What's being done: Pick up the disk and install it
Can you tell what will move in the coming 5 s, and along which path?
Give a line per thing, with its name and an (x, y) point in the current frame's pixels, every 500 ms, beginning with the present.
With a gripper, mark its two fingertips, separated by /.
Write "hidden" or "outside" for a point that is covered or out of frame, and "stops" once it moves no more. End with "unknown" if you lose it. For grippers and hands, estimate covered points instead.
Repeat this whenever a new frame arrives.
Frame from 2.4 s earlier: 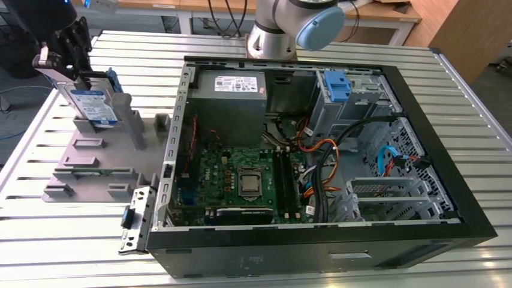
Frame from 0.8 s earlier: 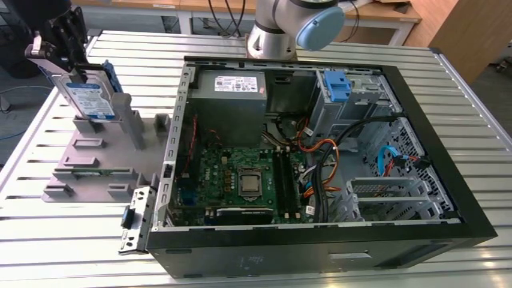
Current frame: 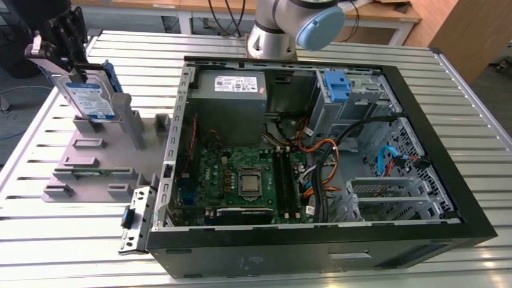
hard disk in blue caddy: (86, 93) (85, 92) (85, 90) (84, 89) (83, 88) (82, 87) (82, 86) (82, 86) (82, 86) (80, 84) (79, 81)
gripper: (79, 88)/(74, 99) (79, 88)/(74, 99) (77, 87)/(73, 97) (76, 85)/(72, 95) (76, 84)/(71, 94) (75, 83)/(70, 93) (74, 81)/(69, 92) (74, 81)/(69, 92) (73, 81)/(69, 91) (72, 79)/(67, 89) (71, 76)/(66, 87)

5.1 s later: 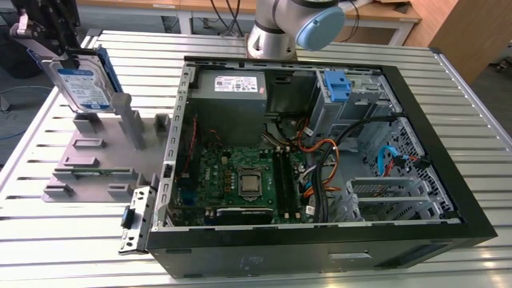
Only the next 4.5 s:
hard disk in blue caddy: (79, 81) (79, 81) (79, 80) (78, 80) (78, 79) (77, 78) (77, 77) (76, 75) (76, 74) (74, 71)
gripper: (70, 76)/(66, 86) (70, 74)/(65, 85) (69, 74)/(65, 85) (69, 74)/(65, 85) (68, 73)/(64, 83) (67, 71)/(62, 81) (66, 70)/(61, 80) (66, 70)/(61, 80) (65, 68)/(60, 79) (63, 65)/(58, 75)

